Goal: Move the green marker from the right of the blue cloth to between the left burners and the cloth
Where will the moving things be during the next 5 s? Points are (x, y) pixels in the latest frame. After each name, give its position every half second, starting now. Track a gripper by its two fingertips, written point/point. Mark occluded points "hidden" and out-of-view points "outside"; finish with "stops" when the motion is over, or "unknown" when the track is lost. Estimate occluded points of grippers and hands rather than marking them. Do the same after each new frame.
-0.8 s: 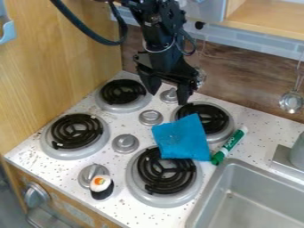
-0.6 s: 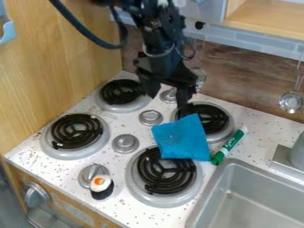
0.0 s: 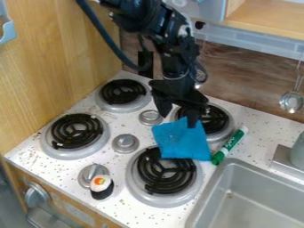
green marker: (229, 145) (229, 145) (229, 145) (229, 145) (229, 145) (227, 141) (223, 133) (201, 123) (167, 114) (138, 108) (127, 117)
black robot gripper: (164, 117)/(191, 128) (192, 128)/(220, 141) (206, 134)/(233, 147) (212, 137)/(238, 150) (215, 146)/(232, 155) (215, 146)/(228, 153) (211, 138)/(224, 144) (190, 129)/(203, 134) (156, 120)/(169, 125) (128, 114)/(140, 119) (117, 123)/(130, 128)

